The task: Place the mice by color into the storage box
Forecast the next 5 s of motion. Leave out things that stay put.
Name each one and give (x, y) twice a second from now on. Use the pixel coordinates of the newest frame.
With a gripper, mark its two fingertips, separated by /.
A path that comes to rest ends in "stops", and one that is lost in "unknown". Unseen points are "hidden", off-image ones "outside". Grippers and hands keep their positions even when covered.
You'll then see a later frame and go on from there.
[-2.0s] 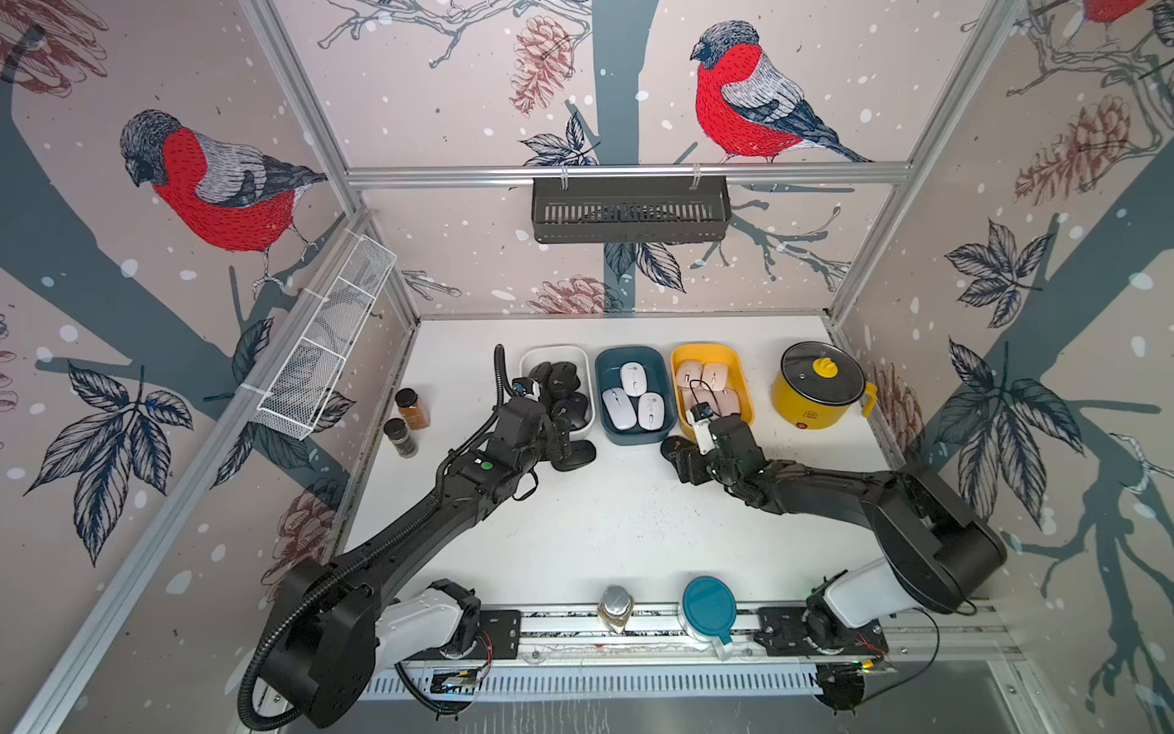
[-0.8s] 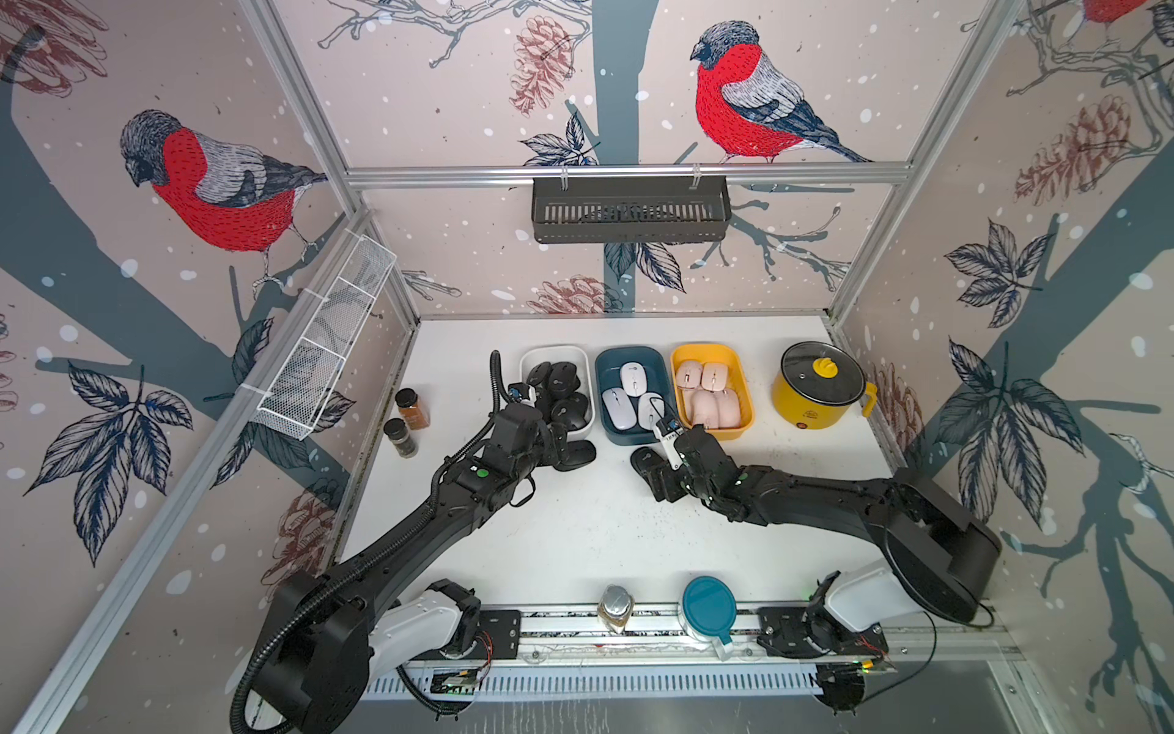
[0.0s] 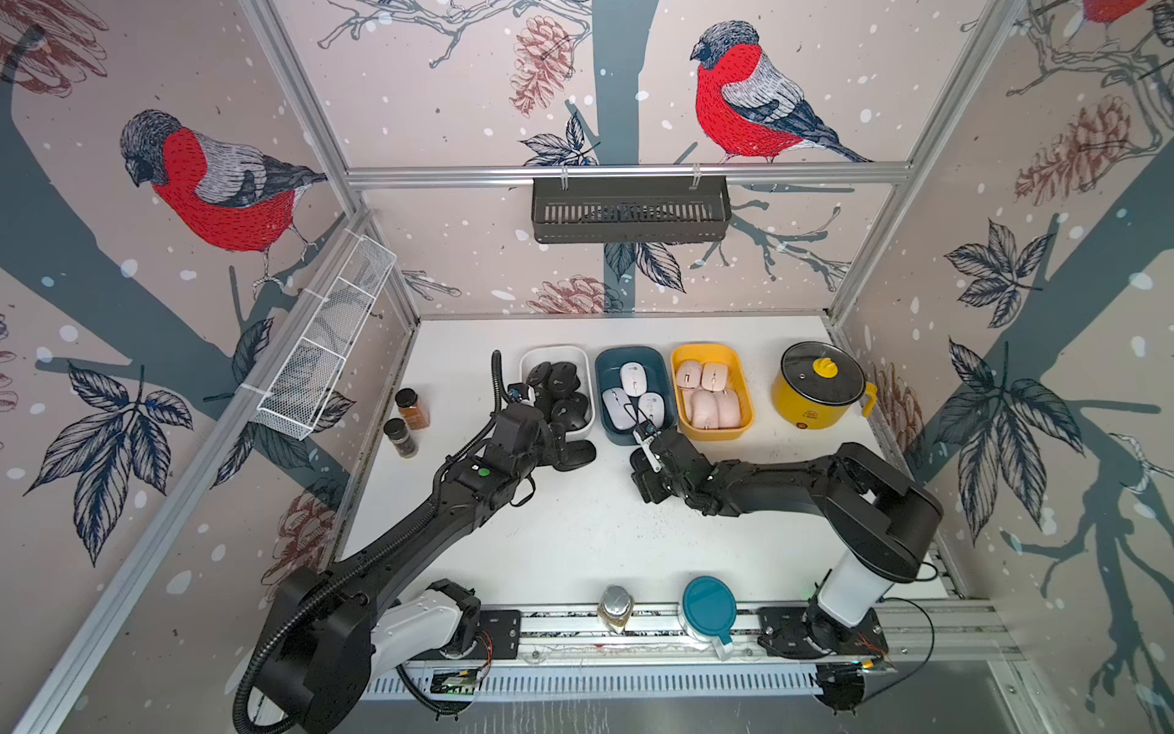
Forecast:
black mouse: (644, 468) (637, 466) (627, 456) (611, 434) (596, 412) (585, 398) (581, 396) stops
robot's left gripper: (529, 433)/(564, 429) (527, 435)/(562, 432) (516, 435)/(552, 430) (501, 425)/(540, 420) (491, 426)/(532, 421) stops
robot's right gripper: (633, 478)/(659, 461) (629, 476)/(650, 463) (620, 465)/(642, 452) (599, 432)/(621, 421) (584, 414)/(606, 405) (573, 400)/(595, 392) (572, 395)/(594, 388) (564, 392)/(585, 385) (561, 396)/(582, 388) (557, 394)/(578, 387) (553, 386)/(582, 377)

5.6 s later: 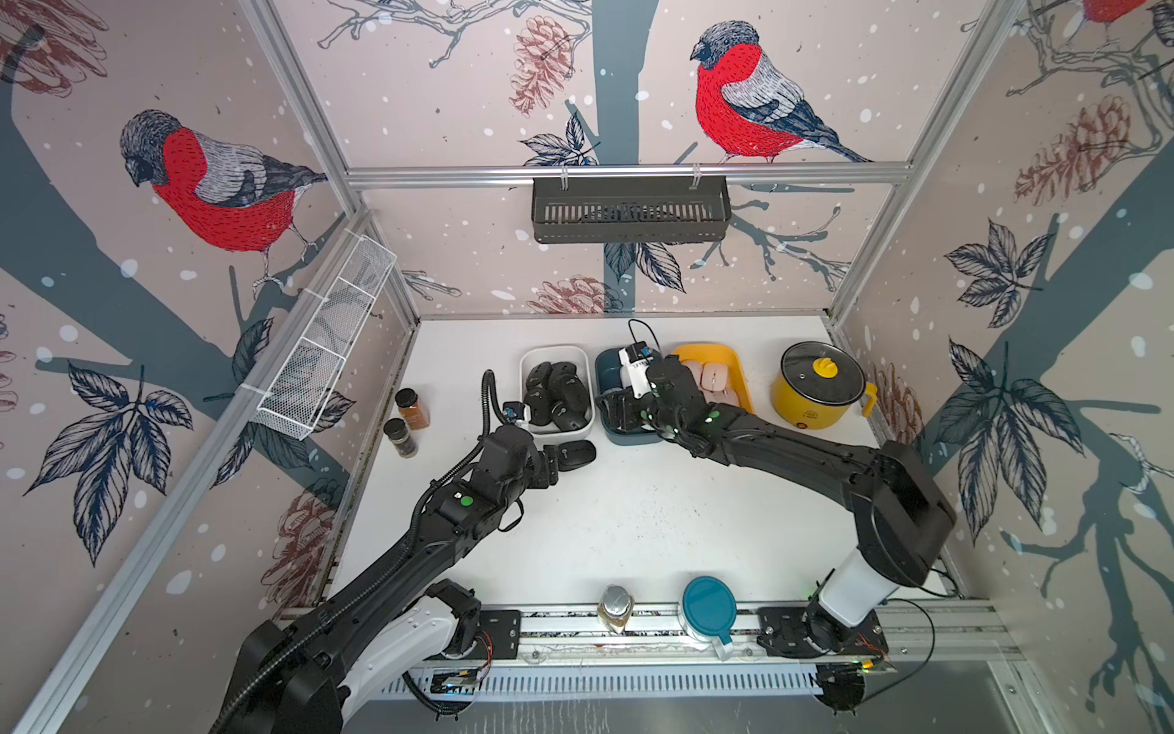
black mouse: (572, 455) (572, 455) (573, 455) (577, 456) (586, 458) (604, 465) (607, 468) (607, 467) (602, 464) (591, 461) hidden
robot's left gripper: (521, 449)/(556, 448) (549, 460)/(584, 467) (551, 452)/(584, 460) (556, 447)/(588, 455) (569, 448)/(599, 458) (584, 473)/(615, 485) (584, 462)/(616, 474) (589, 465)/(620, 478) (587, 467)/(612, 477) (566, 438)/(594, 443) (537, 393)/(565, 392)
robot's right gripper: (595, 401)/(623, 392) (619, 424)/(645, 416) (620, 426)/(646, 418) (621, 428)/(646, 420) (620, 426)/(646, 419) (621, 427)/(646, 420) (622, 428)/(648, 422) (627, 427)/(652, 422) (628, 426)/(653, 422) stops

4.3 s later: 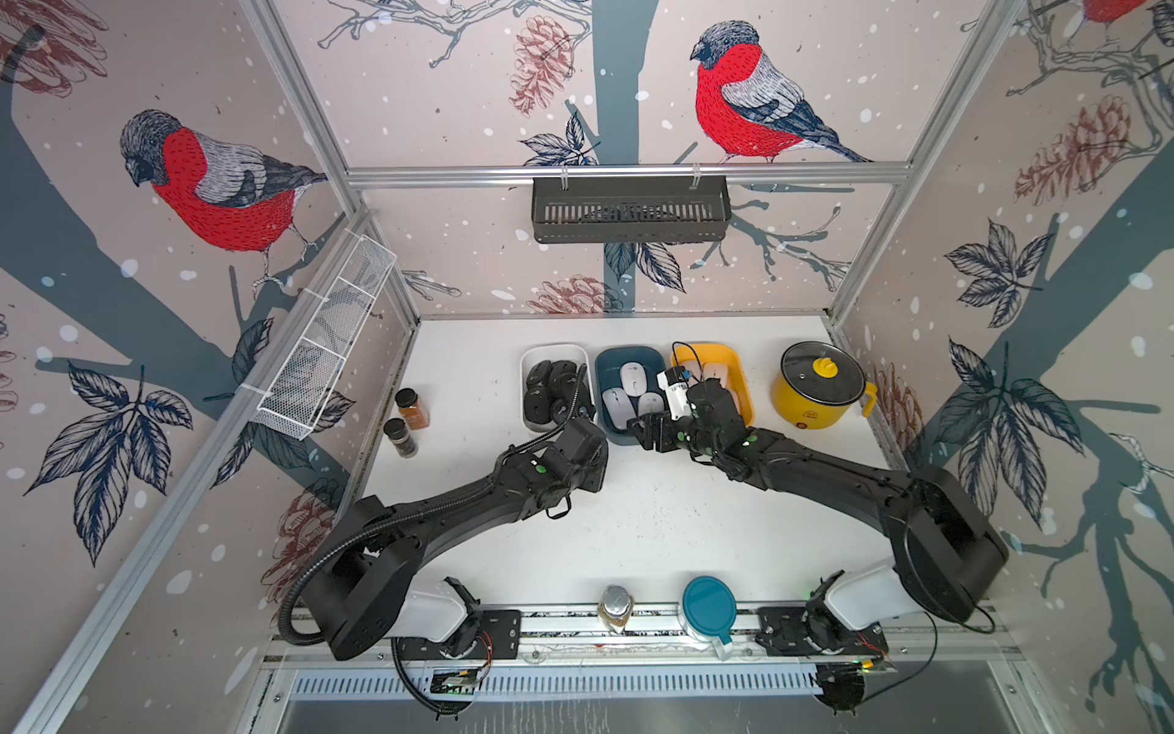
black mouse: (591, 461) hidden hidden (537, 395) (538, 396) (539, 398) stops
robot's left gripper: (576, 455)/(603, 462) (546, 404)/(575, 405) (528, 374)/(555, 372) (528, 364)/(553, 362) (530, 368)/(554, 366) (526, 370)/(556, 368) (511, 355)/(547, 351) (454, 417)/(501, 402) (434, 430)/(480, 415) (444, 427)/(490, 418) (447, 412)/(491, 405)
robot's right gripper: (628, 424)/(654, 420) (631, 420)/(657, 416) (636, 417)/(662, 414) (641, 423)/(667, 421) (642, 423)/(668, 422) (642, 424)/(668, 423) (683, 395)/(713, 395) (776, 389)/(815, 407) (797, 403)/(840, 422) (776, 409)/(823, 419) (778, 406)/(825, 414)

